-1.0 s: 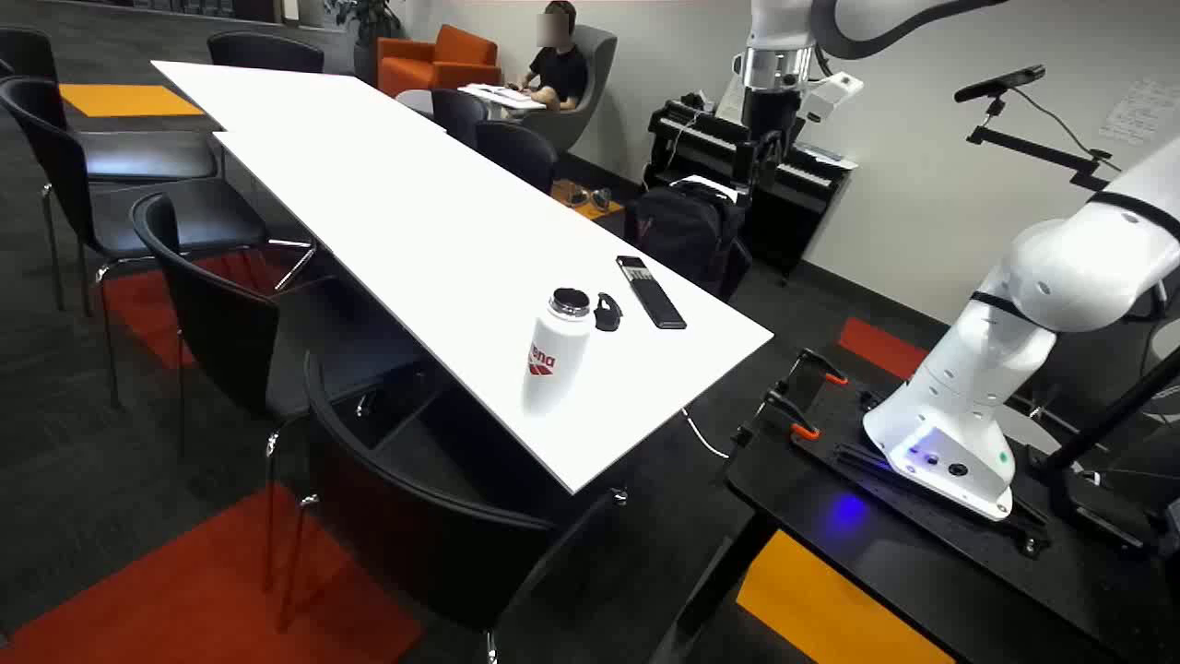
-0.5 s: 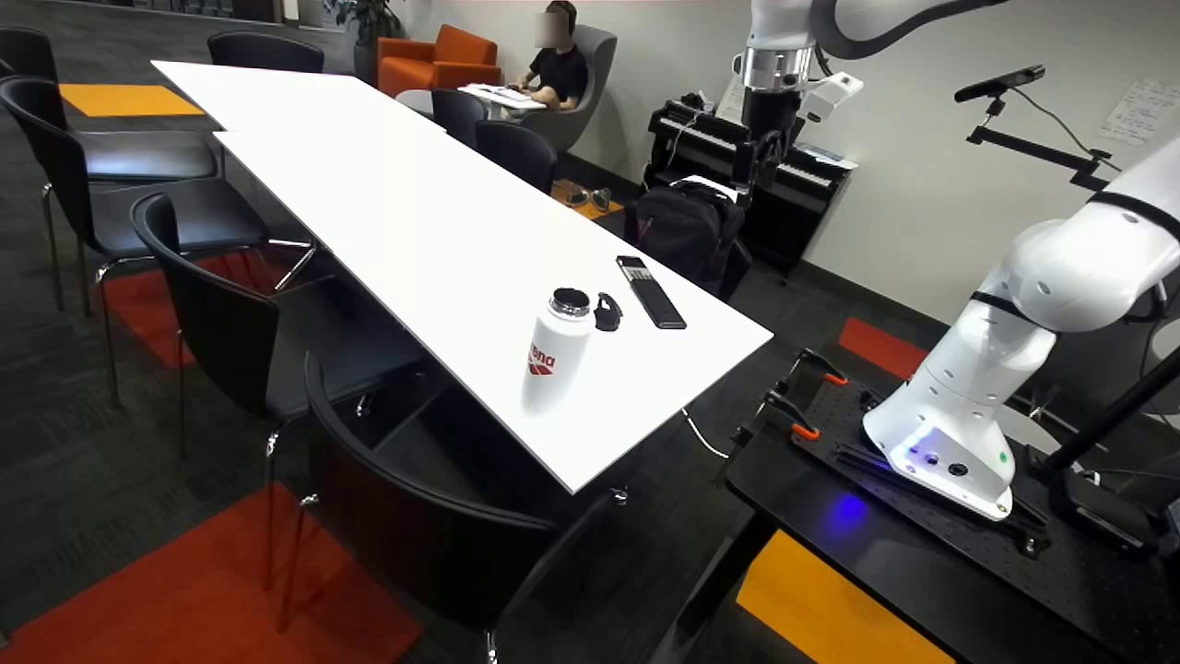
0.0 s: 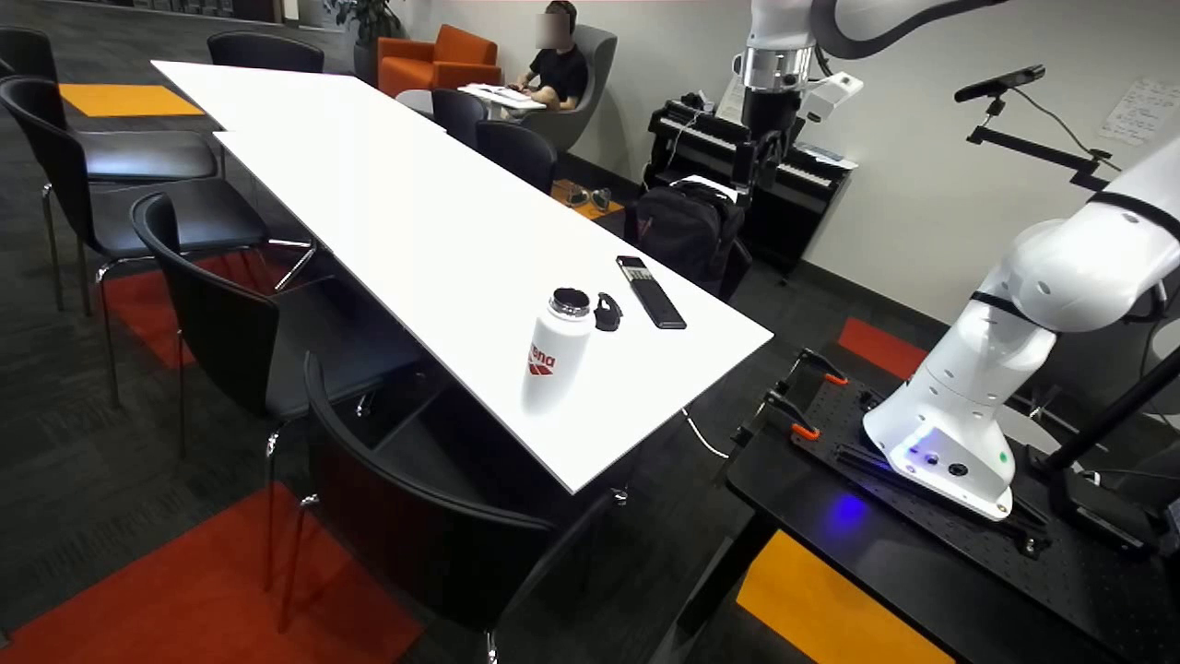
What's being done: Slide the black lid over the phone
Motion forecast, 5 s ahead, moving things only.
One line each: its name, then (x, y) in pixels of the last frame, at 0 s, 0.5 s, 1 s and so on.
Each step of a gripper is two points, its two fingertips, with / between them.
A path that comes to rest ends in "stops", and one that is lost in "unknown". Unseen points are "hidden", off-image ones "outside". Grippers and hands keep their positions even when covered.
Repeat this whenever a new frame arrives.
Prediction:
gripper: (763, 188)/(742, 206) (750, 190)/(724, 204) (714, 218)/(684, 228) (715, 262)/(682, 272) (712, 263)/(678, 272) (698, 272)/(666, 281) (691, 294)/(660, 303) (687, 313)/(663, 320) (676, 326)/(670, 328) stops

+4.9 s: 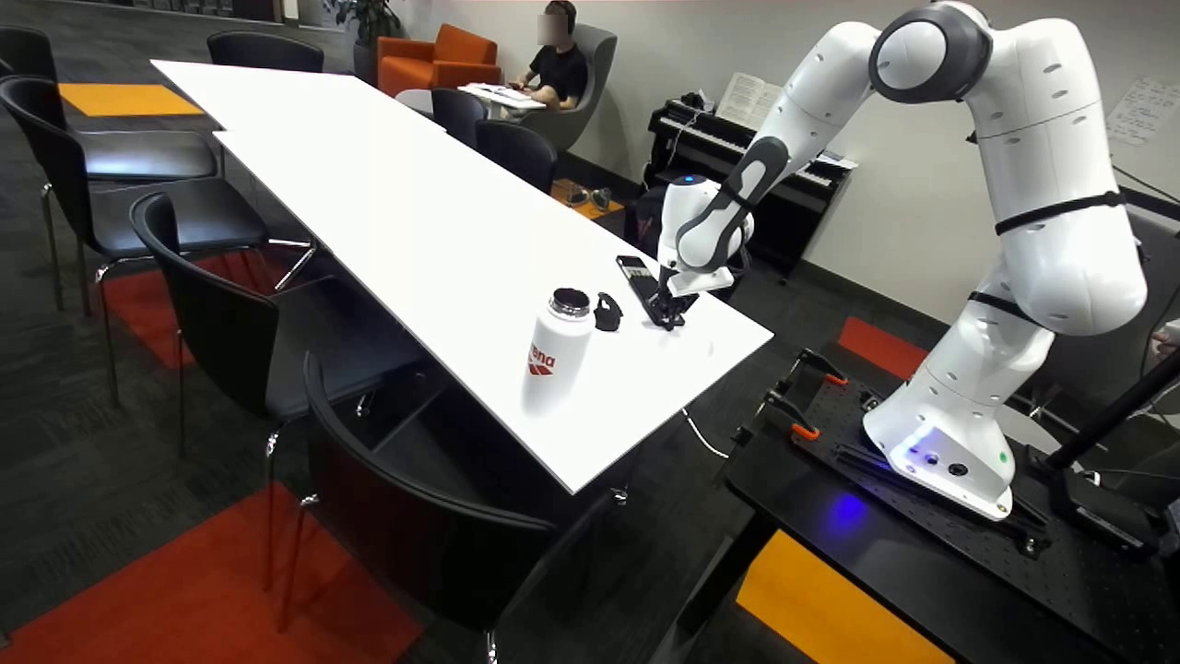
black sliding lid: (656, 303) (655, 297) (649, 290) (646, 283) stops
gripper: (669, 327)/(669, 327) (666, 321)/(665, 321) (662, 314)/(662, 314) (657, 304)/(657, 304) (656, 294)/(656, 294) (659, 303)/(659, 303) (666, 307)/(666, 307) (662, 307)/(662, 307) (659, 295)/(659, 295) (657, 287)/(657, 287) (669, 275)/(669, 275)

